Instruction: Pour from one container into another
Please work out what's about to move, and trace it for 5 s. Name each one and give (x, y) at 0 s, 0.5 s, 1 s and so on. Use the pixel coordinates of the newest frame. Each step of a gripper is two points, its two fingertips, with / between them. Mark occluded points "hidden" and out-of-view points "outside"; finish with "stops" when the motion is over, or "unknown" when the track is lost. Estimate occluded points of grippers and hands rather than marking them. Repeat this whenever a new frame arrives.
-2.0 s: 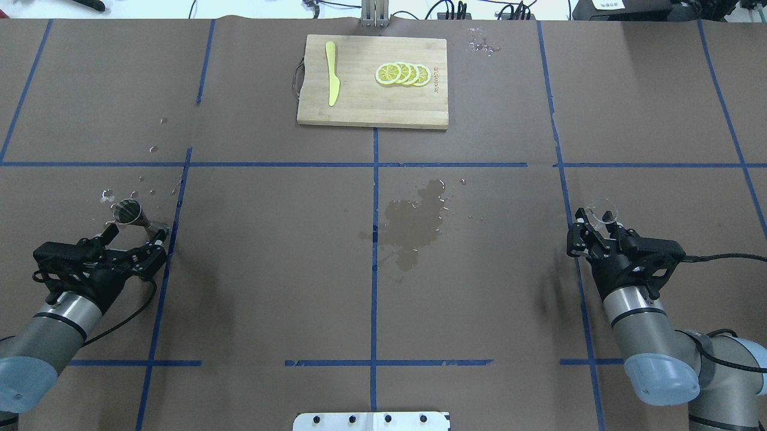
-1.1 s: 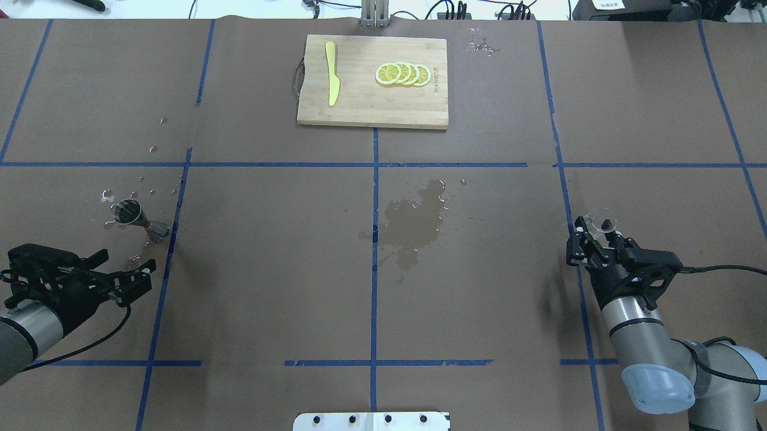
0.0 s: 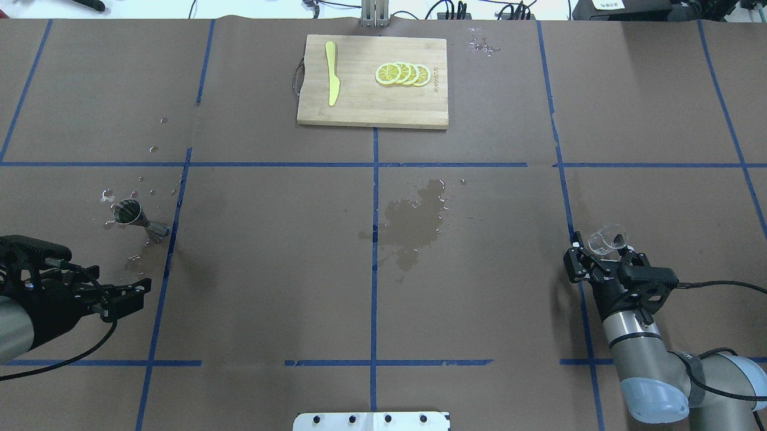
robot's left gripper: (101, 268)/(149, 281) (101, 266)/(148, 279) (101, 265)/(149, 277) (101, 265)/(149, 277) (101, 265)/(149, 277) (101, 266)/(149, 278) (98, 264)/(147, 276) (71, 256)/(125, 271) (45, 244)/(100, 263) (21, 193)/(77, 221) outside/(7, 169)
robot's right gripper: (577, 232)/(614, 235) (572, 235)/(617, 238) (573, 236)/(617, 239) (574, 248)/(619, 249) (592, 269)/(639, 267) (603, 286)/(652, 280) (625, 285)/(679, 278) (643, 282)/(704, 275) (672, 275)/(739, 265) (699, 260)/(765, 240) (728, 214)/outside

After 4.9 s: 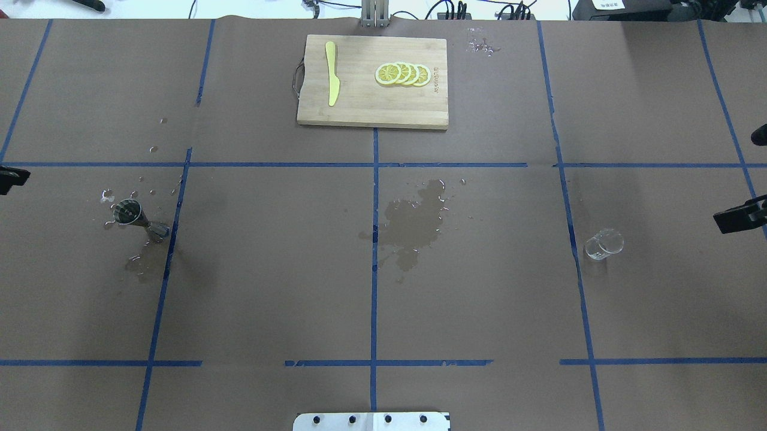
robot's left gripper: outside/(19, 174) outside outside outside outside outside stops
robot's right gripper: (722, 220)/outside outside outside outside outside outside outside outside outside stops

